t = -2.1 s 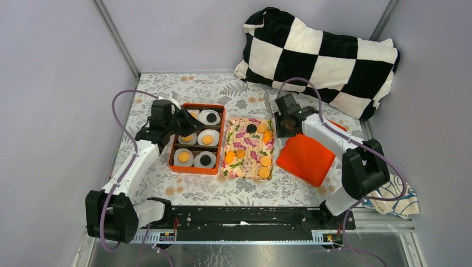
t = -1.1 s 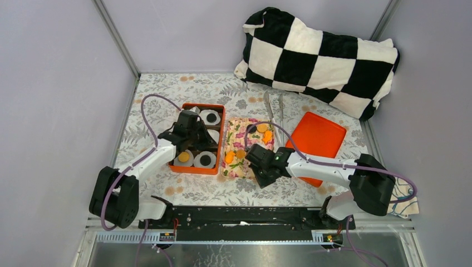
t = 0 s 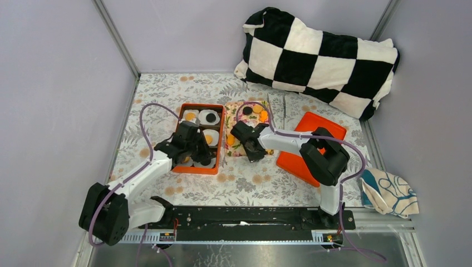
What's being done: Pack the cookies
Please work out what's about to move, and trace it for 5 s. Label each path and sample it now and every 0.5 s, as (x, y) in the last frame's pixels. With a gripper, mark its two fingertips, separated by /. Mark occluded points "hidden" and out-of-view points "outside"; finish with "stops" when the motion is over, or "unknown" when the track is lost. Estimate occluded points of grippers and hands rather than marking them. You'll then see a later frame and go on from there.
orange cookie box: (198, 139) (198, 140) (198, 142) (198, 142) (198, 142) (206, 151) (222, 159) (233, 156) (228, 149) stops
floral tray with cookies: (248, 128) (248, 119) (247, 110) (247, 105) stops
robot's left gripper: (215, 156)/(215, 156) (219, 167)/(219, 167) (226, 171)/(226, 171) (242, 150)/(242, 150) (208, 166)/(208, 166) (216, 175)/(216, 175) (255, 175)/(255, 175) (264, 153)/(264, 153) (248, 134)/(248, 134) (260, 125)/(260, 125) (246, 122)/(246, 122)
robot's right gripper: (257, 160)/(257, 160) (254, 149)/(254, 149) (252, 135)/(252, 135) (247, 133)/(247, 133) (255, 129)/(255, 129) (261, 142)/(261, 142) (267, 134)/(267, 134) (295, 121)/(295, 121) (288, 158)/(293, 158) (286, 171)/(294, 170) (281, 171)/(287, 170)

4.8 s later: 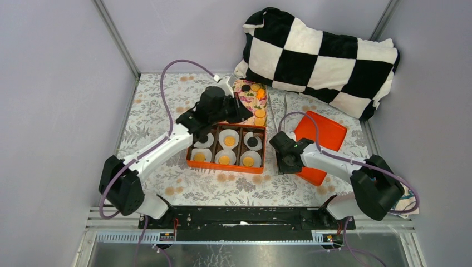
orange lid: (313, 148) (315, 146) (316, 146) (319, 160) (321, 166) (309, 162) (294, 154) (279, 150) (281, 144) (273, 139) (268, 131)
robot's left gripper: (252, 114)/(252, 114) (242, 130)/(242, 130) (241, 130)/(241, 130) (238, 132)/(238, 132) (239, 135)/(239, 135) (252, 136)/(261, 136) (257, 130)/(264, 128) (256, 139)/(263, 136) (260, 139)/(261, 139) (255, 133)/(256, 133) (253, 128)/(254, 128)
robot's right gripper: (283, 173)/(291, 172) (283, 168)/(290, 167) (282, 164)/(289, 163) (282, 162)/(282, 162) (283, 159)/(283, 159) (270, 146)/(270, 146) (258, 154)/(258, 154) (249, 151)/(249, 151) (240, 155)/(240, 155) (241, 150)/(248, 142) (251, 156)/(256, 150)

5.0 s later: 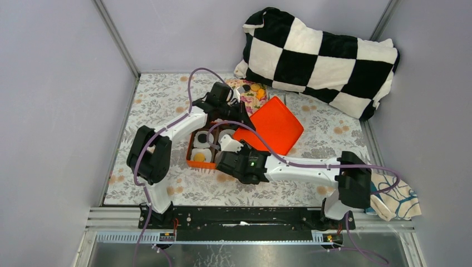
orange lid: (268, 131) (266, 130) (262, 116) (235, 96) (214, 130) (215, 135) (220, 140) (223, 140) (228, 142) (232, 145) (233, 146)
robot's left gripper: (253, 128)/(254, 128) (249, 123)/(255, 121) (204, 79)/(204, 79) (182, 91)/(182, 91) (181, 97)/(181, 97) (186, 111)/(186, 111) (191, 117)/(191, 117) (200, 125)/(200, 125) (210, 141)/(210, 141) (218, 143)/(218, 143) (215, 131)/(215, 131)
robot's right gripper: (251, 156)/(256, 150) (257, 148)/(259, 146) (255, 135)/(256, 134) (244, 101)/(246, 101) (239, 120)/(239, 121) (243, 130)/(243, 132) (248, 135)/(248, 136) (253, 137)/(253, 138) (261, 141)/(261, 142) (268, 135)/(273, 140) (280, 139)/(283, 141)

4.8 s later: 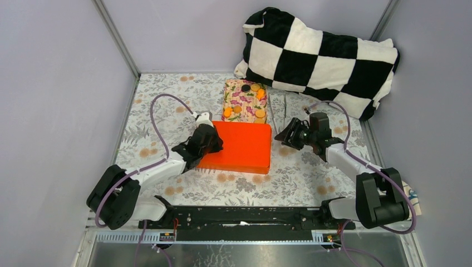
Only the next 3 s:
robot's left gripper: (222, 141)/(222, 141) (177, 130)/(177, 130) (184, 144)/(184, 144) (188, 138)/(188, 138) (195, 143)/(195, 143) (197, 141)/(197, 141) (196, 124)/(196, 124)
robot's right gripper: (275, 137)/(282, 141) (281, 141)/(282, 141) (269, 145)/(270, 145) (268, 140)/(268, 140) (263, 128)/(264, 128) (266, 140)/(267, 140) (265, 123)/(269, 123)

